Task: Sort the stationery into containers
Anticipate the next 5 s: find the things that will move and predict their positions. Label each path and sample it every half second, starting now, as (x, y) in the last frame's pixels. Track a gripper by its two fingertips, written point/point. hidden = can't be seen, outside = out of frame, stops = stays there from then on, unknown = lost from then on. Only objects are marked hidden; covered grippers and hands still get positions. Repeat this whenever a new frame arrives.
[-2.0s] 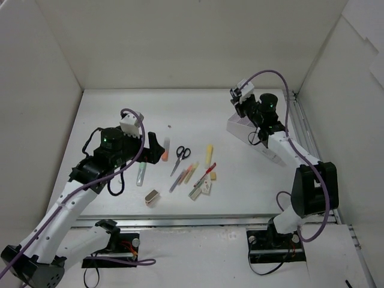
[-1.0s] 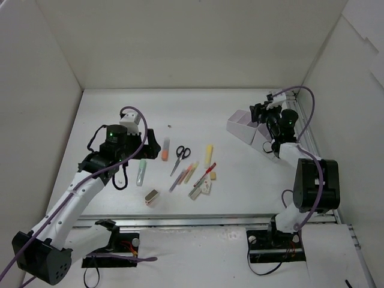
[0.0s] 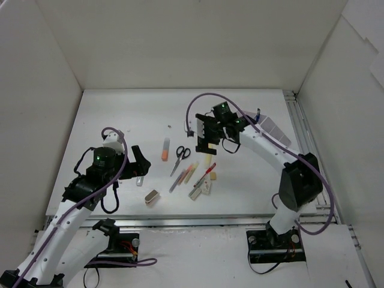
red pen: (205, 174) (205, 174) (205, 174) (205, 174) (204, 172) (202, 167) (202, 142) hidden hidden hidden (260, 122)
slim green highlighter: (197, 187) (197, 187) (197, 187) (197, 187) (199, 188) (206, 191) stops
grey-white eraser: (196, 194) (196, 194) (196, 194) (196, 194) (198, 195) (205, 200) stops
small white staple box: (206, 187) (206, 187) (206, 187) (206, 187) (208, 188) (216, 192) stops
robot's left gripper: (129, 165)/(149, 163) (130, 166)/(150, 162) (133, 168)/(153, 165) (136, 168)/(156, 165) (136, 168)/(156, 165) (136, 167)/(155, 165) (139, 163)/(159, 162) (143, 159)/(163, 159) (145, 159)/(165, 158) (145, 158)/(164, 157) (139, 163)/(159, 161)
robot's right gripper: (201, 151)/(201, 130) (201, 138)/(221, 134) (203, 161)/(221, 164) (205, 170)/(214, 171) (206, 168)/(208, 168) (204, 163)/(205, 163) (212, 123)/(212, 123) (259, 91)/(259, 91) (261, 98)/(262, 99) (249, 98)/(270, 103) (200, 127)/(220, 122)

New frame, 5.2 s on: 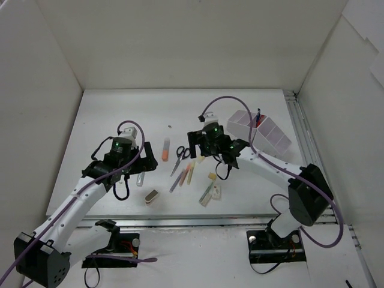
slim yellow highlighter: (191, 172) (191, 172) (191, 172) (194, 171) (201, 159) (211, 143) hidden hidden (267, 131) stops
robot's left gripper: (136, 166)/(156, 163) (132, 172)/(152, 168) (132, 172)/(152, 168) (132, 173)/(152, 169) (133, 173)/(153, 170) (137, 164)/(157, 162) (141, 161)/(161, 161) (144, 162)/(164, 162) (150, 164)/(169, 166) (141, 171)/(161, 171) (135, 176)/(156, 174)
robot's right gripper: (190, 150)/(209, 146) (188, 166)/(203, 165) (192, 168)/(202, 166) (193, 168)/(197, 167) (195, 167)/(196, 167) (235, 118)/(236, 118) (278, 104)/(279, 105) (265, 113)/(274, 115) (244, 108)/(265, 111) (187, 159)/(207, 156) (184, 166)/(196, 166)

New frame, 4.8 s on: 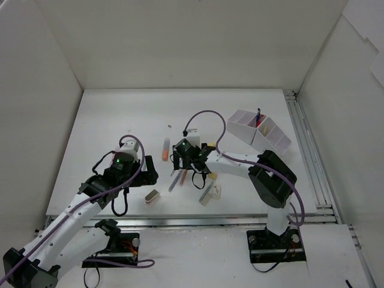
slim orange highlighter: (185, 174) (191, 172) (194, 165) hidden hidden hidden hidden hidden hidden hidden hidden
slim purple highlighter: (176, 181) (176, 181) (176, 181) (176, 181) (176, 181) (176, 181) (177, 180) (187, 170) (195, 157) hidden (232, 136)
robot's left gripper: (136, 176)/(156, 175) (135, 176)/(156, 175) (142, 175)/(162, 176) (156, 167)/(174, 173) (165, 173)/(182, 179) (170, 178)/(184, 184) (176, 180)/(179, 181) (185, 174)/(186, 174) (192, 162)/(192, 162) (194, 156)/(194, 157) (180, 151)/(198, 162)
robot's right gripper: (179, 165)/(197, 163) (190, 166)/(192, 166) (192, 155)/(193, 154) (260, 107)/(261, 107) (283, 109)/(283, 109) (274, 109)/(275, 110) (267, 107)/(286, 117) (233, 122)/(252, 127) (197, 145)/(210, 147) (193, 149)/(194, 149) (227, 130)/(229, 130)

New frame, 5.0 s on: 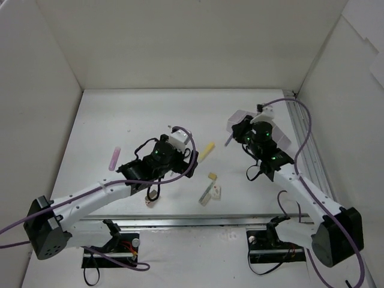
slim green highlighter: (206, 191) (206, 191) (206, 191) (206, 191) (206, 191) (203, 190) (199, 188) hidden hidden hidden hidden
robot's left gripper: (178, 152)/(197, 162) (174, 165)/(192, 175) (185, 163)/(202, 174) (197, 175)/(212, 189) (198, 178)/(211, 190) (205, 185)/(205, 186) (200, 169)/(201, 169) (205, 162)/(206, 162) (206, 157)/(207, 157) (189, 148)/(209, 158) (145, 154)/(166, 155)
robot's right gripper: (234, 127)/(235, 127) (278, 114)/(279, 115) (262, 112)/(279, 120) (270, 119)/(290, 129) (271, 126)/(291, 137) (267, 130)/(286, 140) (236, 134)/(252, 139) (203, 144)/(215, 146) (205, 152)/(206, 152) (226, 137)/(227, 137) (279, 113)/(281, 114)

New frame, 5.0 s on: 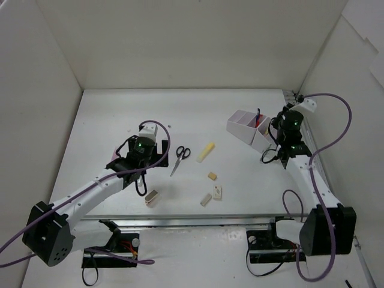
slim green highlighter: hidden hidden (283, 190) (290, 198) hidden hidden hidden hidden (295, 204) (295, 204) hidden
robot's left gripper: (145, 154)/(166, 155) (143, 155)/(163, 156) (176, 148)/(194, 157) (197, 150)/(212, 164) (189, 155)/(204, 168) (184, 153)/(199, 166) (181, 154)/(197, 167) (188, 151)/(203, 165) (242, 154)/(253, 172) (275, 177)/(284, 197) (278, 188)/(289, 207)
robot's right gripper: (279, 113)/(281, 114) (278, 113)/(279, 114) (282, 156)/(283, 156) (280, 172)/(281, 173) (245, 169)/(246, 169) (242, 160)/(244, 161) (235, 159)/(237, 159) (266, 141)/(267, 142) (295, 150)/(296, 150) (294, 155)/(295, 155) (299, 162)/(301, 163)

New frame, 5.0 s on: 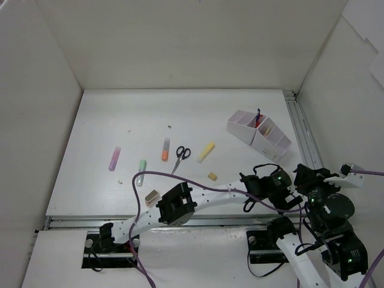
robot's left gripper: (278, 188)/(289, 207) (281, 187)/(292, 207) (286, 190)/(292, 208) (280, 195)/(285, 212) (275, 208)/(275, 208) (236, 171)/(236, 171) (155, 172)/(168, 173) (131, 177)/(152, 173) (132, 175)/(153, 171) (154, 167)/(175, 166) (153, 160)/(173, 159)
robot's right gripper: (299, 162)/(301, 163) (323, 177)/(325, 178) (328, 182)/(329, 183) (329, 182)/(331, 183) (329, 182)/(331, 183) (310, 171)/(312, 171) (233, 162)/(234, 162) (192, 172)/(193, 171) (186, 174)/(194, 169) (244, 165)/(264, 173) (281, 180)/(296, 196)

